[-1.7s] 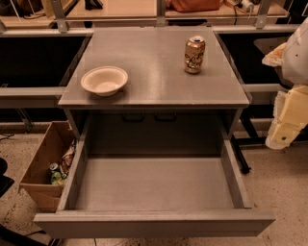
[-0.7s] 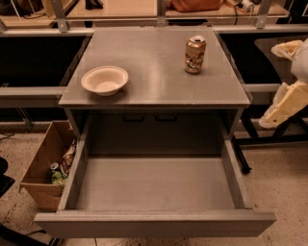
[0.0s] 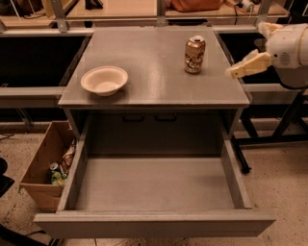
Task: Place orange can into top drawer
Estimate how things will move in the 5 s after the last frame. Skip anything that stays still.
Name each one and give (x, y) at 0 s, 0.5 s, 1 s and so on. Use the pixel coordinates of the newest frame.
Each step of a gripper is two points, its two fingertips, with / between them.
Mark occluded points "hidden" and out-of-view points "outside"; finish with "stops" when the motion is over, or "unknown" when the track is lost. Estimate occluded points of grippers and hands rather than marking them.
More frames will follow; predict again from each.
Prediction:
orange can: (195, 55) (195, 55) (195, 55) (195, 55) (195, 55) (188, 53) (186, 53) (186, 49) (187, 41) (204, 59) (220, 77)
robot gripper with yellow fingers: (228, 73)/(260, 26) (214, 61)/(250, 27) (201, 58)/(238, 31) (187, 59)/(223, 34) (175, 60)/(210, 35) (172, 56)/(193, 41) (172, 54)/(186, 44) (173, 51)/(184, 41) (172, 43)/(184, 31) (187, 62)/(200, 49) (202, 82)/(217, 66)

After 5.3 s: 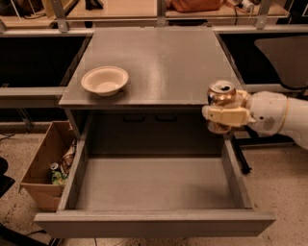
orange can: (221, 107) (206, 122) (179, 132) (144, 139) (125, 149) (112, 160) (100, 172) (100, 172) (100, 171) (102, 173) (103, 174)
robot gripper with yellow fingers: (204, 111)/(218, 96) (190, 128)/(204, 110) (163, 139)/(176, 119) (129, 148)/(141, 125) (110, 159)/(121, 136) (98, 171)/(108, 148) (87, 183)/(96, 160) (86, 182)/(96, 160) (86, 180)/(96, 158) (87, 189)/(98, 150) (89, 194)/(100, 146)

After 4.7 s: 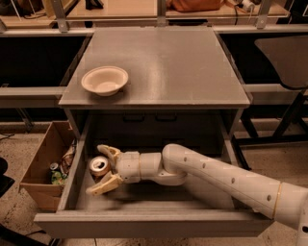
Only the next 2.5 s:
robot gripper with yellow fingers: (88, 192)/(99, 148) (89, 195)/(100, 145) (91, 189)/(97, 134) (92, 177)/(92, 120) (105, 165)/(113, 100) (126, 153)/(147, 78)

